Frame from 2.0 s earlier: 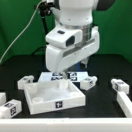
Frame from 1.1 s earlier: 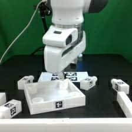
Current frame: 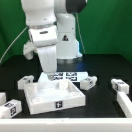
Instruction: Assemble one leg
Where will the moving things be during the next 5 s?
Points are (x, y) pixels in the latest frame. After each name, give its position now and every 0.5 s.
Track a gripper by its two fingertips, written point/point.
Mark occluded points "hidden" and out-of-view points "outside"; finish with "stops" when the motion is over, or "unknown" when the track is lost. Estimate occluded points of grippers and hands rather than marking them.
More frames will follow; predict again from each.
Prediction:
white square tabletop: (54, 96) (54, 96) (54, 96) (54, 96) (52, 95) (59, 97) (71, 100) (86, 104) (90, 106) (93, 107) (93, 107)
gripper: (51, 78)/(49, 69) (49, 78)/(47, 70) (46, 84)/(43, 75) (46, 84)/(44, 80) (45, 83)/(45, 82) (52, 84)/(52, 83) (64, 87)/(64, 86) (78, 91)/(78, 90) (86, 93)/(86, 92) (86, 97)/(84, 88) (73, 85)/(74, 75)

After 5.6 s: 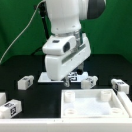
white table leg with tags: (89, 83) (89, 83) (89, 83) (89, 83) (89, 83) (89, 83) (89, 83) (90, 83) (93, 83) (97, 77) (101, 67)
gripper: (68, 84)/(79, 75) (70, 79)/(88, 74) (72, 78)/(91, 75) (77, 74)/(92, 77) (77, 74)/(92, 77) (76, 75)/(92, 76) (78, 77)/(94, 79) (83, 81)/(99, 83) (88, 84)/(98, 84) (93, 76)/(100, 76) (99, 62)/(107, 61)

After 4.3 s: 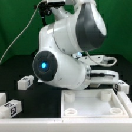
white table leg with tags: (95, 81) (100, 71) (103, 63) (107, 62) (104, 68) (103, 72) (111, 77) (120, 79) (118, 86) (116, 92) (118, 92)
gripper: (90, 83)/(98, 83) (98, 62)/(106, 61) (99, 64)/(108, 63) (103, 60)/(112, 57) (99, 65)/(109, 62) (100, 64)/(111, 61) (100, 70)/(111, 68) (113, 71)/(124, 69) (111, 81)/(121, 79) (109, 84)/(119, 82) (112, 84)/(122, 82)

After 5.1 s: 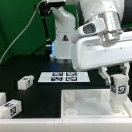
white table leg with tags: (119, 92) (119, 93) (119, 93) (118, 93) (115, 96) (114, 97) stops
gripper: (113, 84)/(122, 82) (112, 85)/(122, 83) (113, 84)/(123, 82) (111, 85)/(121, 83) (109, 87)/(119, 85) (108, 90)/(118, 88) (106, 90)/(119, 88) (102, 84)/(126, 79) (108, 80)/(131, 74) (107, 76)/outside (107, 77)/outside

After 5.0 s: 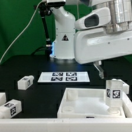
white square tabletop: (92, 106) (92, 106) (92, 106) (93, 107) (95, 107) (96, 106) stops
white table leg with tags: (114, 97) (114, 97) (114, 97) (116, 96) (117, 96) (119, 96) (121, 97) stops
gripper: (107, 77)/outside (103, 82)/(129, 77) (100, 89)/(125, 84) (106, 88)/(120, 85) (108, 88)/(119, 86) (112, 87)/(123, 87) (115, 86)/(124, 87) (110, 86)/outside (109, 88)/outside (111, 90)/outside (110, 91)/(130, 86)

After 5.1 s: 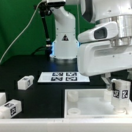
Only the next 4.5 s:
gripper: (113, 90)/(128, 86) (116, 89)/(126, 87) (115, 89)/(126, 87) (114, 89)/(126, 89) (116, 88)/(127, 89) (110, 88)/outside (109, 90)/outside (112, 92)/(131, 86) (116, 91)/(125, 88) (117, 90)/(125, 88)

